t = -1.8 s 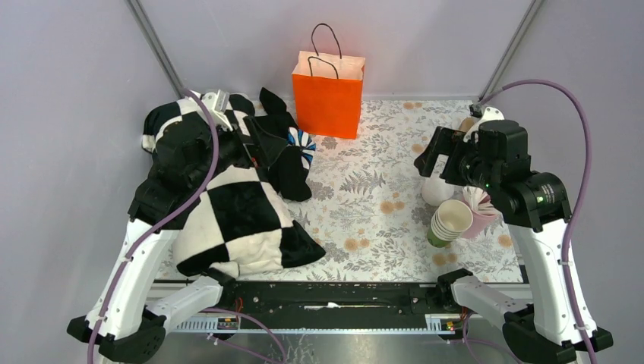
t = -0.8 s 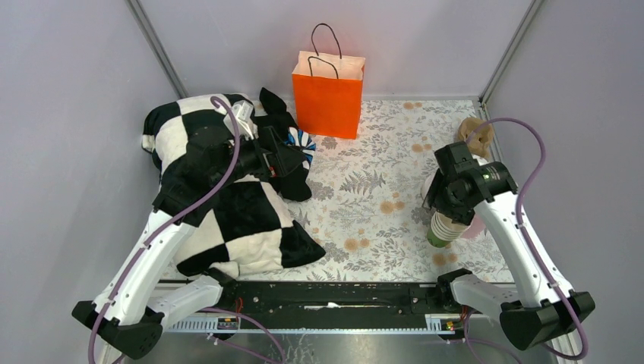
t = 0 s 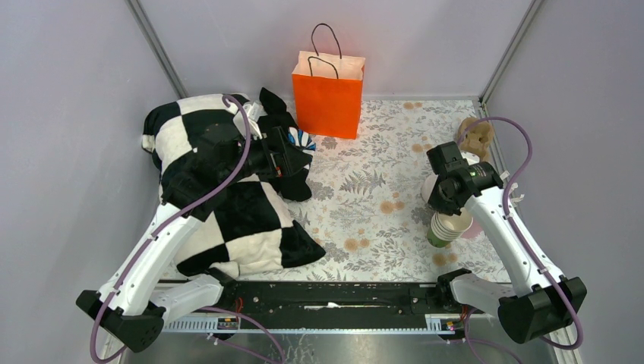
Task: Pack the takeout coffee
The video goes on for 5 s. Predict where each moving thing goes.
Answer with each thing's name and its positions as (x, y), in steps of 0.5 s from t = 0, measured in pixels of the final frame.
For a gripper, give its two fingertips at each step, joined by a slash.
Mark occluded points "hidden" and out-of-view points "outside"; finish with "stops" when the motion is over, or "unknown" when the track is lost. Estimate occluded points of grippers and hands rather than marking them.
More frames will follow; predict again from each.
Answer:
green paper cup: (450, 221) (451, 223) (451, 223) (452, 223) (456, 218) (464, 212) (460, 190) (385, 202) (362, 213) (355, 217) (355, 216)
stack of green paper cups: (447, 225) (446, 226) (446, 226) (446, 226) (442, 224) (441, 221) (437, 218) stops
robot's left gripper: (287, 159)/(311, 157) (287, 159)/(312, 158) (289, 160)/(313, 159) (292, 161)/(316, 160) (293, 162)/(317, 161) (294, 162)/(319, 162) (294, 162)/(319, 162) (285, 162)/(311, 160) (268, 169)/(295, 165) (269, 169)/(297, 167) (275, 167)/(305, 171)
robot's right gripper: (438, 210)/(440, 210) (439, 210)/(442, 211) (438, 209)/(444, 211) (441, 209)/(441, 209) (447, 204)/(447, 204) (455, 200)/(455, 200) (452, 179)/(452, 179) (373, 191)/(373, 191) (338, 214)/(338, 214) (330, 202)/(350, 193) (403, 155)/(422, 159)

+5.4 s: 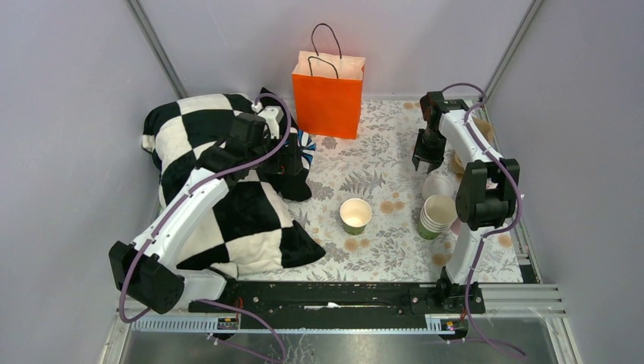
white plastic lid: (438, 188) (438, 188) (438, 188) (438, 188) (439, 187) (441, 183) (404, 169) (367, 162) (337, 158) stops
robot's left gripper: (273, 162)/(301, 165) (276, 162)/(304, 165) (276, 162)/(304, 165) (277, 162)/(304, 165) (277, 162)/(305, 166) (283, 164)/(311, 169) (292, 154)/(319, 159) (302, 157)/(317, 146) (321, 165)/(326, 146) (327, 165)/(330, 145) (331, 168)/(335, 147)
robot's right gripper: (418, 170)/(428, 172) (422, 184)/(429, 185) (424, 186)/(428, 187) (427, 187)/(427, 187) (429, 185)/(429, 185) (432, 179)/(432, 179) (405, 158)/(405, 158) (347, 162)/(347, 162) (340, 159)/(340, 159) (341, 165)/(341, 165) (341, 165)/(341, 165)

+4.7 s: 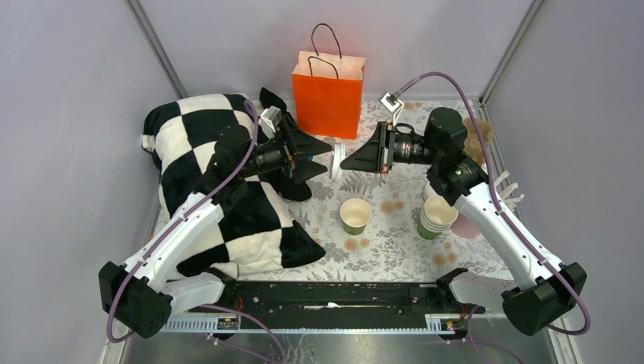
white plastic lid: (337, 162) (337, 163) (337, 164) (337, 164) (337, 164) (337, 166) (337, 166) (340, 177) (350, 207) (352, 210) (353, 212)
robot's left gripper: (328, 167)/(332, 146) (331, 167)/(335, 146) (332, 167)/(336, 147) (334, 168)/(337, 147) (334, 169)/(337, 149) (335, 170)/(339, 152) (334, 171)/(339, 154) (327, 168)/(343, 157) (336, 198)/(360, 205) (339, 199)/(361, 209) (343, 200)/(365, 211)
robot's right gripper: (341, 164)/(341, 164) (341, 165)/(341, 165) (340, 166)/(340, 166) (340, 166)/(340, 166) (340, 166)/(340, 166) (340, 166)/(340, 166) (340, 168)/(340, 167) (376, 158)/(397, 158) (425, 170)/(453, 171) (428, 176)/(457, 176) (430, 177)/(460, 177)

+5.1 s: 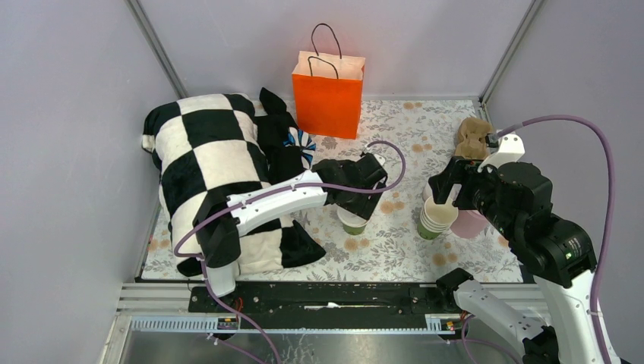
robot's left gripper: (343, 201)/(365, 213) (344, 202)/(366, 214) (346, 200)/(369, 213) (346, 201)/(369, 214) (343, 201)/(369, 217) (313, 194)/(342, 198) (321, 213)/(335, 206) (328, 216)/(339, 210) (331, 220)/(341, 214) stops
robot's right gripper: (430, 177)/(460, 178) (430, 178)/(460, 179) (428, 178)/(458, 179) (427, 179)/(458, 179) (427, 179)/(457, 179) (393, 182)/(421, 181) (355, 205)/(371, 207) (356, 207)/(370, 208) (360, 204)/(373, 206) (361, 208)/(371, 209) (360, 209)/(371, 211)

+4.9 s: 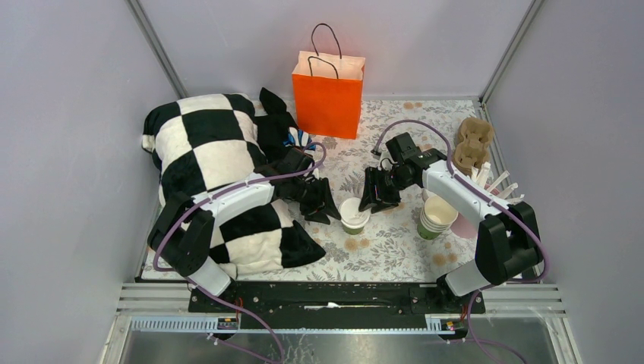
robot's left gripper: (331, 222)/(340, 218) (329, 221)/(341, 216) (327, 216)/(341, 210) (327, 211)/(345, 204) (328, 214)/(342, 208) stops
robot's right gripper: (360, 209)/(371, 211) (357, 210)/(368, 213) (358, 206)/(369, 210) (357, 205)/(371, 209) (358, 208)/(370, 214) (359, 206)/(370, 213) (362, 209)/(370, 216) (359, 218)/(370, 225) (364, 207)/(376, 212) (369, 218)/(374, 220) (368, 220)/(371, 222)

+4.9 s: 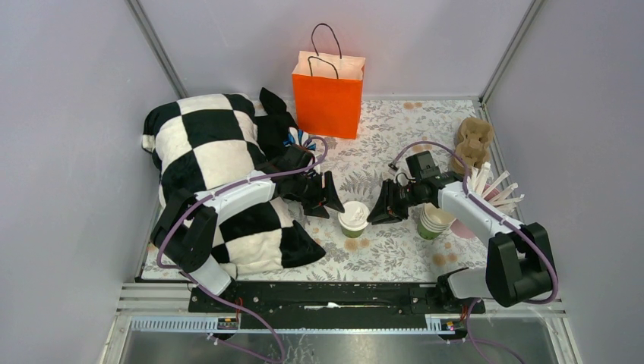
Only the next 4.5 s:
green paper cup: (353, 219) (353, 219) (353, 220) (353, 220) (353, 220) (353, 220) (354, 220) (362, 213) (395, 192) (414, 189)
white plastic lid: (353, 214) (353, 214) (353, 215) (353, 216) (353, 216) (354, 216) (355, 216) (362, 209) (396, 188) (415, 185)
robot's left gripper: (330, 216)/(344, 211) (330, 217)/(343, 212) (328, 218)/(344, 212) (327, 207)/(349, 200) (290, 185)/(315, 180) (283, 194)/(309, 188) (284, 195)/(310, 190) (283, 195)/(309, 190) (284, 193)/(310, 188) (289, 186)/(316, 182)
robot's right gripper: (368, 220)/(371, 222) (368, 222)/(370, 223) (373, 214)/(380, 217) (374, 207)/(391, 211) (340, 211)/(365, 200) (343, 219)/(368, 205) (342, 223)/(365, 208) (346, 218)/(369, 205) (388, 184)/(414, 180) (404, 184)/(431, 183)

